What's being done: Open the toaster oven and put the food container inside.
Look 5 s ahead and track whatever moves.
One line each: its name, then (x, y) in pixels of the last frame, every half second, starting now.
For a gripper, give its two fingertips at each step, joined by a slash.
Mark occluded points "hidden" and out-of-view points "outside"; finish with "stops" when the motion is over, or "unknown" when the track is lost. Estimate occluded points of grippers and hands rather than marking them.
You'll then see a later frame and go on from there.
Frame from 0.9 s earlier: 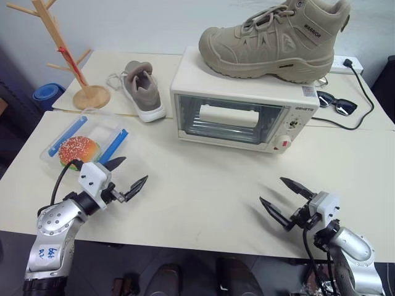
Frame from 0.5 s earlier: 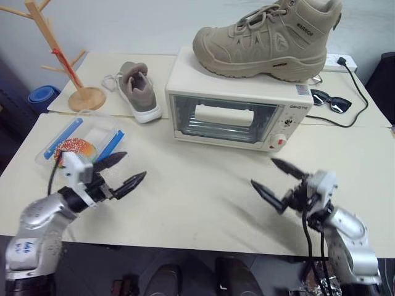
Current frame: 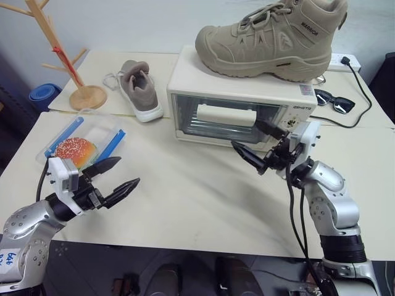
glass toaster oven door with white handle: (226, 120) (220, 140) (218, 154) (214, 166) stops
clear food container with blue clips: (79, 144) (79, 144) (79, 144) (79, 144) (79, 144) (79, 144) (75, 145) (94, 153) (120, 163) (165, 169) (195, 159)
toy sesame hamburger: (73, 154) (73, 154) (73, 154) (73, 154) (73, 154) (73, 154) (68, 157) (86, 161) (110, 166) (151, 167) (180, 154)
left gripper: (121, 158)/(140, 178) (126, 126)/(138, 138) (167, 133)/(170, 138) (177, 161)/(178, 164) (84, 182)/(107, 185) (25, 166)/(32, 172) (36, 161)/(38, 165) (64, 156)/(65, 159) (91, 150)/(93, 153) (136, 144)/(138, 147) (168, 132)/(168, 136)
right gripper: (254, 121)/(231, 141) (244, 151)/(228, 181) (246, 169)/(234, 201) (278, 171)/(261, 199) (264, 156)/(248, 187) (243, 162)/(233, 198) (239, 163)/(229, 199) (247, 164)/(235, 198) (257, 166)/(243, 198) (267, 167)/(250, 197) (272, 177)/(252, 205)

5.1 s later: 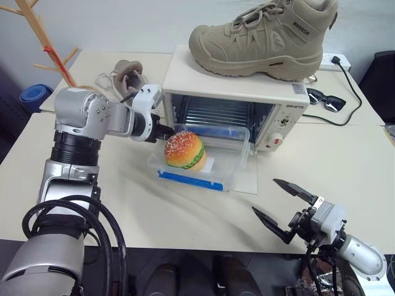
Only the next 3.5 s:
glass toaster oven door with white handle: (213, 168) (213, 168) (213, 168) (213, 168) (213, 168) (213, 168) (213, 168) (213, 150)
clear food container with blue clips: (201, 157) (206, 160) (212, 158) (216, 131) (220, 115) stops
toy sesame hamburger: (185, 152) (188, 155) (196, 152) (201, 129) (205, 112) stops
left gripper: (174, 130)/(175, 134) (152, 116)/(154, 119) (175, 173)/(176, 175) (188, 151)/(189, 154) (189, 133)/(191, 136) (153, 150)/(159, 160) (140, 172)/(145, 204) (131, 144)/(147, 168)
right gripper: (273, 179)/(252, 207) (268, 189)/(254, 217) (223, 200)/(222, 202) (233, 160)/(232, 162) (230, 136)/(230, 139) (252, 147)/(251, 150) (259, 184)/(258, 186) (249, 157)/(248, 159)

